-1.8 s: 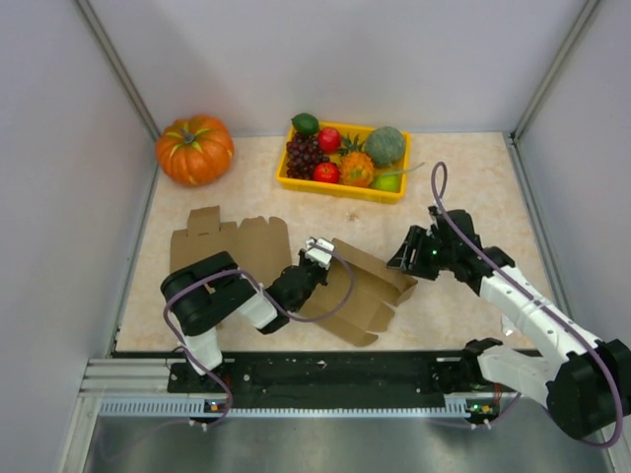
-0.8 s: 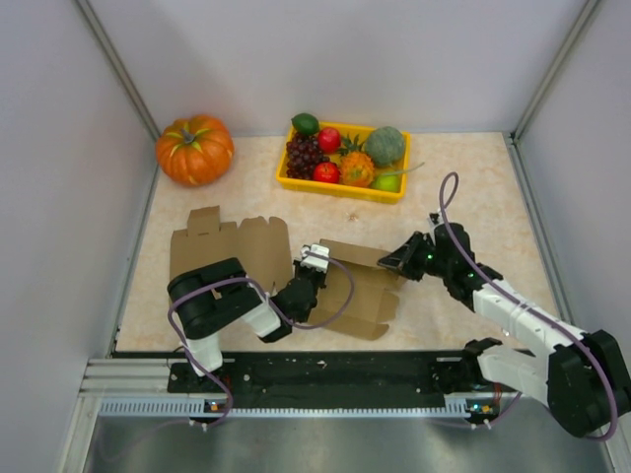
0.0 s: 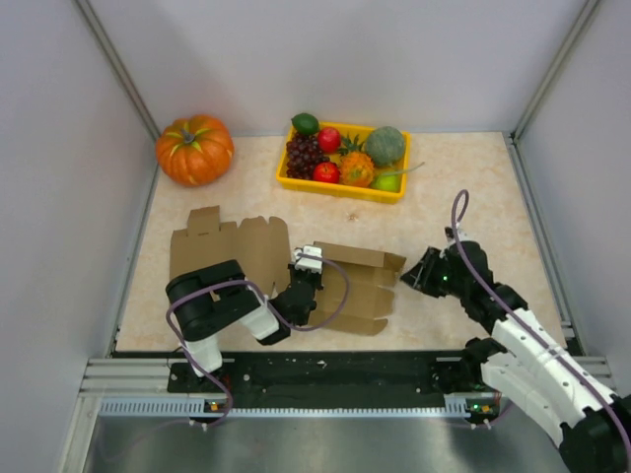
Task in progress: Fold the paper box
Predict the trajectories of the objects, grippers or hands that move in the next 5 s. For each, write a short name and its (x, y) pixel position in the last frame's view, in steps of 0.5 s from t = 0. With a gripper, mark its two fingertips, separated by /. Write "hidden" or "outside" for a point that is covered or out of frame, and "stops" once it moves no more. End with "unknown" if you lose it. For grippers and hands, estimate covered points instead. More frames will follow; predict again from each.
robot's right gripper: (402, 277)/(409, 279) (406, 263)/(425, 267) (399, 257)/(411, 256) (398, 264)/(398, 264) (383, 267)/(383, 267) (380, 268)/(388, 269) (377, 274)/(391, 269) (382, 280)/(401, 272) (379, 284)/(394, 278) (376, 267)/(386, 262) (377, 262)/(389, 258)

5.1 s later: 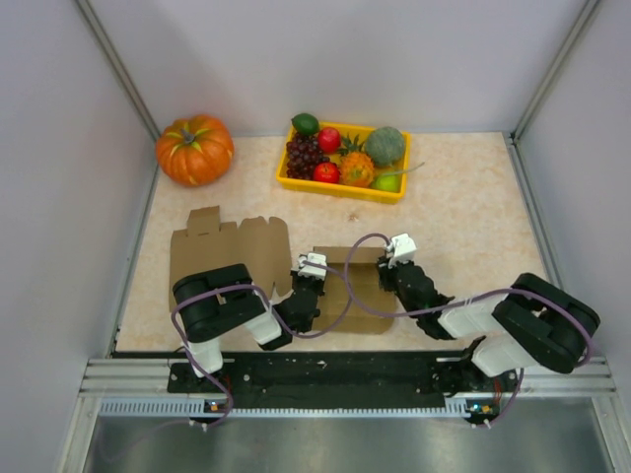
brown cardboard box: (348, 290) (347, 289) (345, 287) (344, 287) (344, 287) (344, 287) (339, 287) (339, 274) (342, 267) stops
robot's left gripper: (314, 259)/(315, 259) (308, 258)/(308, 258) (308, 258)/(308, 258) (303, 256)/(327, 261) (277, 245)/(301, 248) (251, 262)/(272, 253) (232, 269)/(253, 260) (243, 258)/(268, 255) (286, 270)/(307, 267) (304, 255)/(327, 253) (310, 252)/(314, 253)
robot's right gripper: (378, 261)/(388, 258) (376, 252)/(377, 252) (371, 262)/(401, 257) (368, 259)/(398, 257) (367, 262)/(397, 252) (349, 270)/(363, 243) (350, 243)/(350, 243) (368, 243)/(368, 243) (375, 272)/(377, 272) (373, 276)/(375, 276) (363, 275)/(382, 276)

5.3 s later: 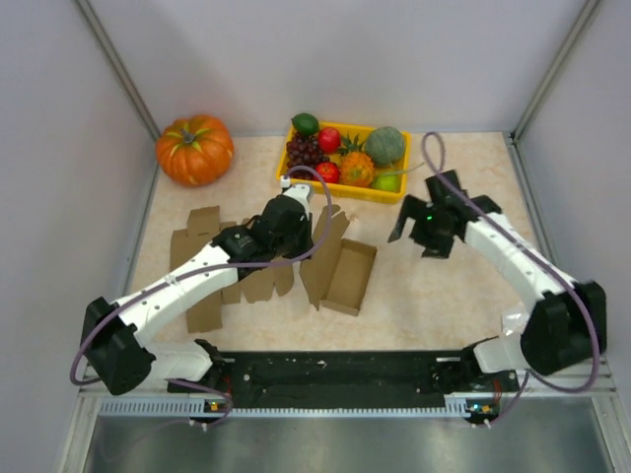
brown cardboard box: (336, 263) (340, 263) (342, 259) (341, 258) (341, 256) (342, 256) (342, 256) (339, 256) (324, 258) (310, 259) (302, 261)
small clear plastic bag: (515, 321) (513, 319) (509, 314) (480, 297) (468, 290) (468, 290) (446, 279) (411, 263) (395, 253) (379, 244) (370, 241)
robot's left gripper: (312, 246)/(312, 246) (318, 246)/(318, 246) (322, 240)/(322, 240) (321, 238)/(321, 238) (321, 237)/(321, 237) (321, 238)/(321, 238) (321, 238)/(321, 238) (321, 238)/(321, 238) (304, 240)/(304, 240) (275, 247)/(275, 247) (271, 249)/(271, 249)
robot's right gripper: (392, 240)/(423, 254) (506, 293)/(520, 325) (508, 297)/(518, 313) (494, 290)/(494, 291) (446, 262)/(449, 263) (452, 274)/(483, 289) (461, 282)/(471, 287) (410, 265)/(415, 266) (381, 244)/(405, 250) (354, 235)/(378, 227) (358, 237)/(367, 231)

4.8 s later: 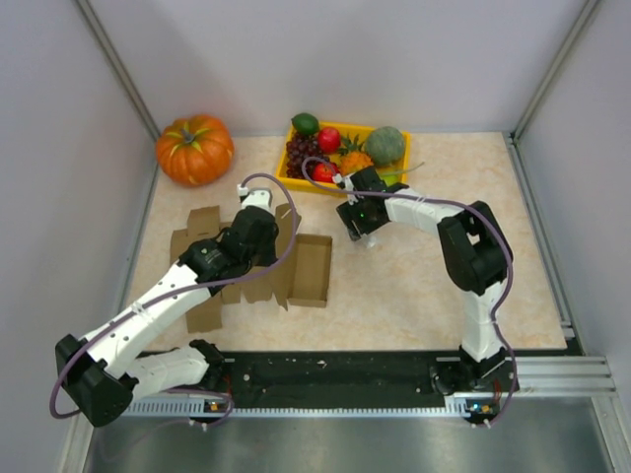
brown cardboard box: (301, 260) (308, 262) (333, 265) (344, 268) (340, 261) (338, 259) (342, 254) (341, 254) (347, 264) (352, 275) (351, 286)
small clear plastic bag: (369, 237) (370, 248) (352, 268) (351, 270) (348, 263) (341, 275) (343, 280) (341, 279) (343, 284) (345, 289) (349, 298)
robot's left gripper: (271, 249)/(271, 249) (281, 246)/(281, 246) (301, 249)/(301, 249) (321, 246)/(321, 246) (328, 238)/(328, 238) (295, 218)/(314, 233) (278, 239)/(293, 244) (300, 232)/(300, 232) (314, 246)/(314, 246) (319, 261)/(319, 261) (316, 273)/(316, 273)
robot's right gripper: (352, 239)/(368, 229) (367, 246)/(372, 243) (354, 247)/(367, 243) (373, 237)/(393, 229) (371, 238)/(377, 232) (373, 239)/(373, 239) (379, 238)/(379, 238) (380, 237)/(380, 237) (386, 249)/(386, 249) (389, 265)/(390, 265) (390, 273)/(391, 273)

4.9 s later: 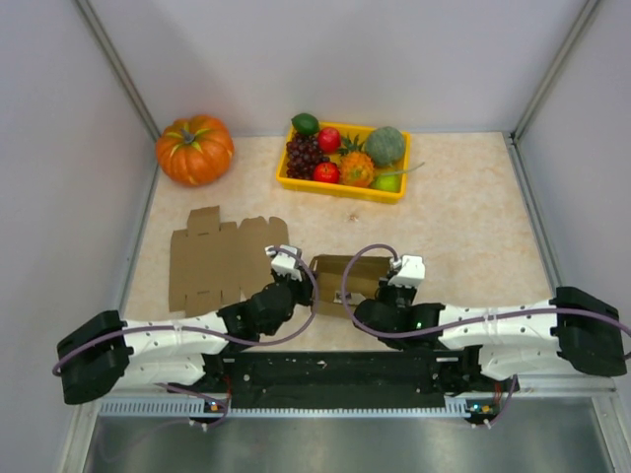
brown cardboard box: (351, 287) (352, 280) (352, 282) (360, 290) (354, 299) (349, 308) (343, 318) (341, 317) (344, 316) (349, 318) (351, 318)
robot's left gripper: (316, 273)/(316, 273) (320, 266)/(320, 266) (320, 265)/(320, 265) (324, 271)/(324, 271) (323, 276)/(323, 276) (300, 298)/(314, 302) (287, 284)/(308, 289) (314, 282)/(331, 288) (326, 282)/(329, 282) (324, 287)/(331, 287) (322, 291)/(330, 290)
robot's right gripper: (390, 274)/(390, 274) (392, 268)/(393, 268) (362, 280)/(399, 274) (333, 242)/(364, 235) (331, 278)/(349, 281) (318, 299)/(333, 296) (315, 313)/(332, 308) (356, 320)/(377, 316) (362, 310)/(376, 315) (377, 298)/(404, 300) (379, 318)/(397, 327)

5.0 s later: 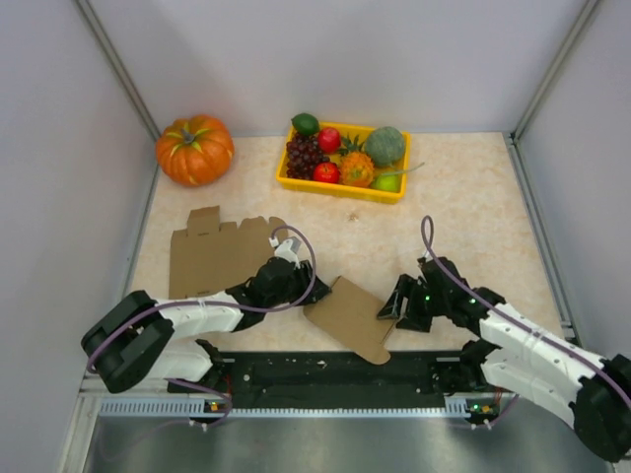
brown cardboard box: (351, 318) (348, 291) (348, 291) (352, 289) (355, 286) (359, 284) (364, 282) (365, 280) (360, 275) (352, 270) (346, 274)
robot's left gripper: (322, 291)/(330, 290) (304, 284)/(323, 282) (305, 286)/(322, 287) (309, 286)/(322, 285) (303, 285)/(323, 281) (315, 287)/(330, 280) (322, 287)/(337, 278) (332, 287)/(347, 277) (333, 284)/(340, 277) (319, 273)/(326, 263) (312, 288)/(319, 275)
robot's right gripper: (378, 315)/(396, 324) (362, 262)/(389, 266) (369, 277)/(387, 277) (367, 272)/(395, 268) (383, 279)/(391, 281) (391, 276)/(396, 279) (395, 276)/(399, 279) (398, 274)/(401, 278) (383, 270)/(404, 277) (335, 307)/(354, 271) (340, 313)/(351, 275)

